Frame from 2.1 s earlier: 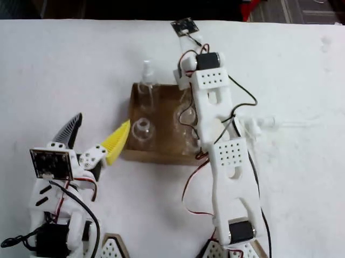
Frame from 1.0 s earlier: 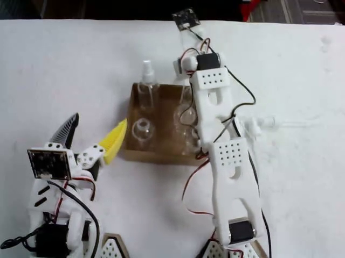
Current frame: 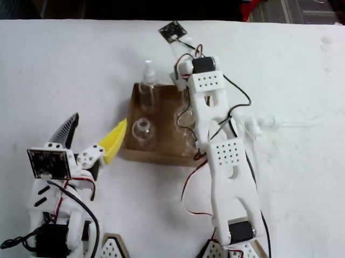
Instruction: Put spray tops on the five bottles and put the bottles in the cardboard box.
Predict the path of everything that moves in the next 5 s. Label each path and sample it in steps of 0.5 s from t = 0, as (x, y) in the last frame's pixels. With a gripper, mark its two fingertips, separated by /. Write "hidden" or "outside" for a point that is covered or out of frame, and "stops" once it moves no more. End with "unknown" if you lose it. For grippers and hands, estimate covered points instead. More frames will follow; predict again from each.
right gripper: (194, 91)/(211, 82) (211, 88)/(229, 81) (228, 85)/(247, 80) (245, 82)/(264, 80) (236, 85)/(250, 80) (226, 89)/(236, 80) (217, 92)/(222, 80) (223, 91)/(228, 79) (230, 89)/(235, 79) (248, 101)/(253, 95) (273, 122)/(280, 123)

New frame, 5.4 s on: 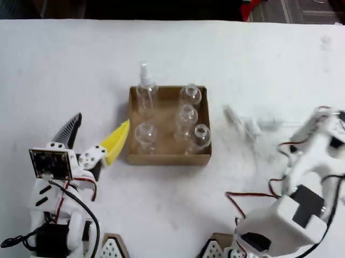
right gripper: (294, 139)/(302, 145) (267, 134)/(275, 142) (277, 121)/(292, 132) (286, 130)/(305, 131) (286, 137)/(303, 127) (279, 134)/(286, 116) (284, 127)/(288, 109) (270, 125)/(272, 106) (268, 126)/(269, 111) (272, 124)/(274, 115) (279, 108)/(282, 99)

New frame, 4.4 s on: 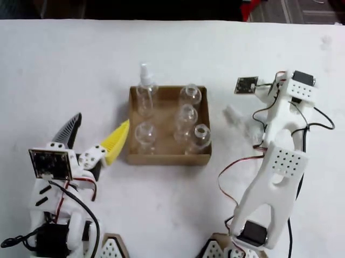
white spray top with tube: hidden hidden hidden hidden (316, 12) (286, 26) (279, 51) (276, 57) (275, 58) (272, 60) (259, 55)
right gripper: (271, 127)/(273, 117) (277, 114)/(279, 105) (291, 78)/(299, 72) (312, 31)/(327, 30) (304, 4)/(328, 5) (272, 12)/(302, 12) (271, 33)/(300, 41) (275, 38)/(303, 48) (277, 39)/(306, 50) (280, 37)/(305, 52) (264, 32)/(288, 45)

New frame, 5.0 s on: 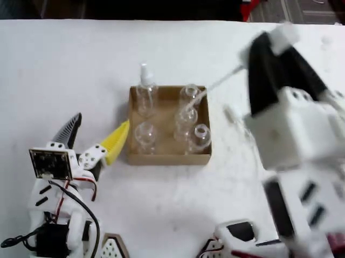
white spray top with tube: (259, 55) (165, 73) (149, 74) (149, 92) (149, 91) (145, 105) (147, 115) (146, 122) (146, 125) (148, 127) (147, 128)
right gripper: (264, 32)/(288, 45) (155, 54)/(177, 52) (140, 59)/(158, 54) (140, 81)/(158, 77) (140, 78)/(158, 74) (135, 96)/(152, 90) (139, 108)/(154, 103) (137, 118)/(151, 112) (137, 123)/(151, 116) (137, 121)/(153, 111) (136, 121)/(148, 112)

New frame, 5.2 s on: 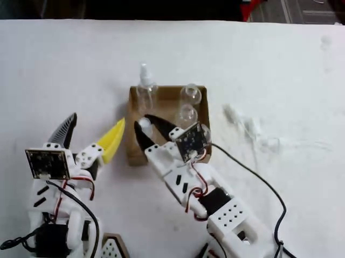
left gripper: (75, 113)/(125, 118) (75, 113)/(125, 118) (75, 113)/(125, 118) (76, 113)/(125, 118) (76, 113)/(125, 118) (76, 112)/(125, 117) (77, 112)/(125, 116) (77, 112)/(125, 116) (77, 114)/(126, 121) (82, 123)/(118, 128) (87, 132)/(109, 134)
right gripper: (135, 121)/(145, 115) (138, 120)/(147, 114) (135, 117)/(145, 111) (134, 114)/(146, 107) (137, 114)/(151, 105) (141, 103)/(158, 92) (197, 118)/(216, 116) (265, 141)/(286, 150) (260, 147)/(280, 155) stops

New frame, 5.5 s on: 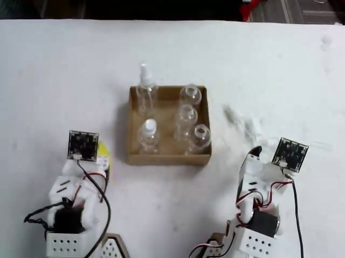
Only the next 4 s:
left gripper: (93, 141)/(101, 141) (90, 146)/(100, 146) (87, 152)/(98, 151) (87, 153)/(98, 152) (91, 152)/(101, 151) (91, 150)/(101, 150) (91, 151)/(100, 151) (91, 151)/(100, 151) (92, 145)/(102, 146)
right gripper: (261, 146)/(281, 155) (261, 146)/(281, 155) (261, 146)/(281, 155) (261, 146)/(281, 155) (258, 153)/(278, 160) (262, 151)/(280, 158) (258, 144)/(275, 144) (247, 139)/(262, 126) (242, 136)/(257, 123)

